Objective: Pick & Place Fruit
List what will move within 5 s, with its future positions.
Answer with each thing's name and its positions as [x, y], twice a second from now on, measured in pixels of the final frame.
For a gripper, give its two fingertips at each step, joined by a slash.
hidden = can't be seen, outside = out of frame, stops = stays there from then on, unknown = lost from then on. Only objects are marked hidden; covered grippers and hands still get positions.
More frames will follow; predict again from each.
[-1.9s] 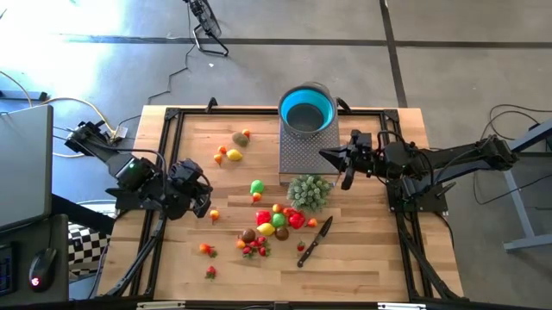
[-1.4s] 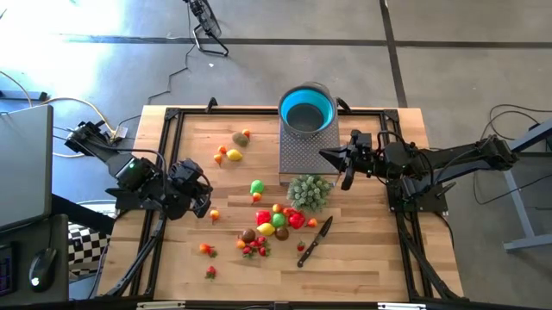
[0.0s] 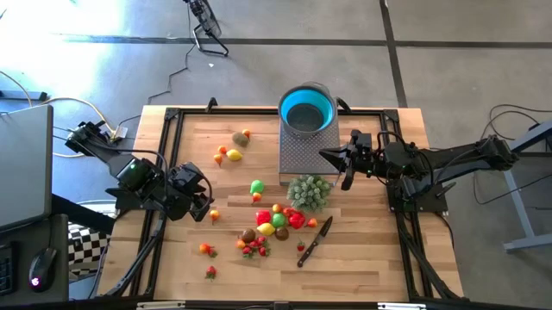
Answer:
robot's left gripper: [206, 189]/[214, 199] [198, 195]/[209, 202] [199, 207]/[211, 214] [202, 210]/[213, 215] [205, 210]/[216, 216] [208, 210]/[218, 215] [210, 212]/[221, 218] [210, 213]/[220, 218] stops

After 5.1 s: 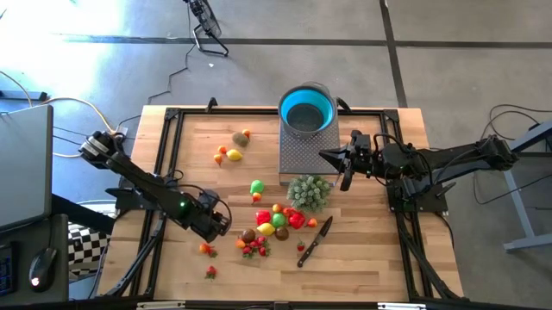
small orange fruit: hidden [227, 201] [236, 185] [246, 159] [259, 136] [269, 123] [273, 126] [279, 129] [283, 133] [286, 137] [288, 140]
robot's left gripper: [214, 214]/[220, 218] [225, 204]/[231, 209] [237, 184]/[243, 190] [246, 155]/[252, 161] [264, 129]/[268, 137] [273, 120]/[275, 129] [278, 123]/[280, 132] [284, 127]/[286, 136] [289, 132]/[291, 140] [290, 135]/[291, 143] [291, 138]/[293, 146]
robot's right gripper: [319, 153]/[319, 153] [319, 153]/[319, 153] [319, 153]/[319, 153] [319, 155]/[319, 155] [319, 143]/[319, 143] [304, 137]/[304, 137] [292, 142]/[293, 140] [288, 150]/[290, 139] [283, 154]/[284, 146] stops

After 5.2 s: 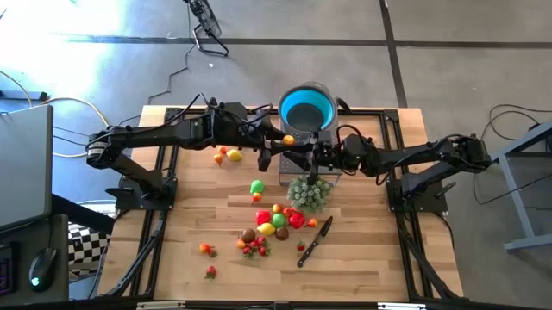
small orange fruit: [288, 140] [288, 140] [288, 139] [288, 138] [291, 131] [299, 115] [304, 102] [301, 107] [295, 113] [300, 116] [304, 120]
robot's left gripper: [291, 138]/[293, 146] [291, 138]/[293, 146] [291, 138]/[293, 146] [289, 132]/[291, 144] [278, 121]/[281, 134] [276, 121]/[279, 135] [275, 121]/[279, 134] [274, 121]/[278, 134] [273, 122]/[278, 134] [273, 122]/[278, 134] [254, 124]/[257, 130]
robot's right gripper: [283, 153]/[284, 148] [284, 150]/[284, 150] [284, 150]/[284, 150] [284, 150]/[284, 150] [289, 138]/[289, 138] [298, 114]/[298, 114] [304, 110]/[304, 110] [305, 114]/[305, 114] [305, 114]/[309, 111] [317, 112]/[317, 112] [319, 115]/[319, 115]

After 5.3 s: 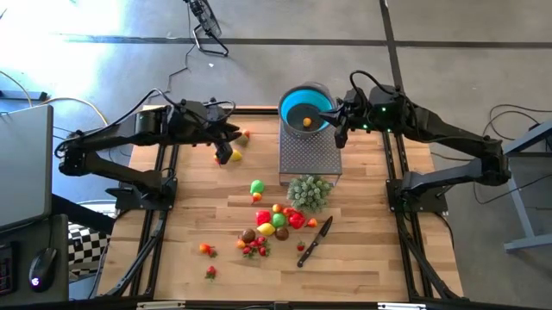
robot's left gripper: [239, 129]/[241, 133] [234, 131]/[236, 136] [236, 131]/[238, 136] [240, 133]/[245, 145] [239, 130]/[246, 150] [228, 130]/[236, 149] [223, 123]/[232, 140] [223, 130]/[233, 145] [228, 138]/[234, 154] stops

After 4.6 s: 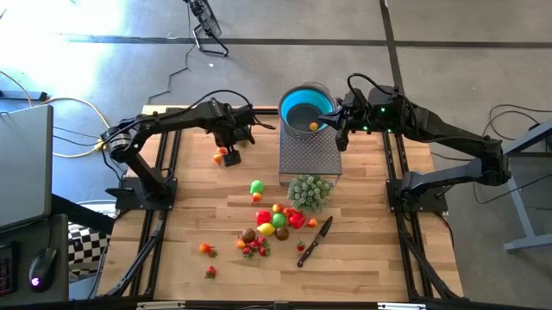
robot's left gripper: [227, 142]/[232, 158] [229, 137]/[236, 154] [228, 137]/[234, 154] [226, 129]/[234, 146] [223, 126]/[231, 142] [226, 129]/[233, 146] [224, 128]/[230, 144] [225, 131]/[228, 147] [227, 139]/[230, 155] [232, 145]/[234, 160] [234, 145]/[236, 160]

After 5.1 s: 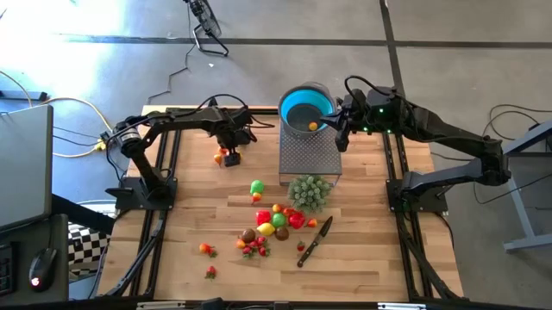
yellow lemon: [234, 155] hidden hidden hidden hidden hidden hidden hidden [247, 131] [266, 97] [282, 79]
robot's left gripper: [234, 145]/[236, 160] [235, 144]/[238, 159] [233, 148]/[236, 162] [235, 147]/[238, 161] [235, 149]/[238, 160] [236, 150]/[238, 159] [230, 153]/[233, 161] [237, 149]/[239, 157] [248, 127]/[248, 136] [270, 88]/[272, 99] [285, 70]/[288, 81]

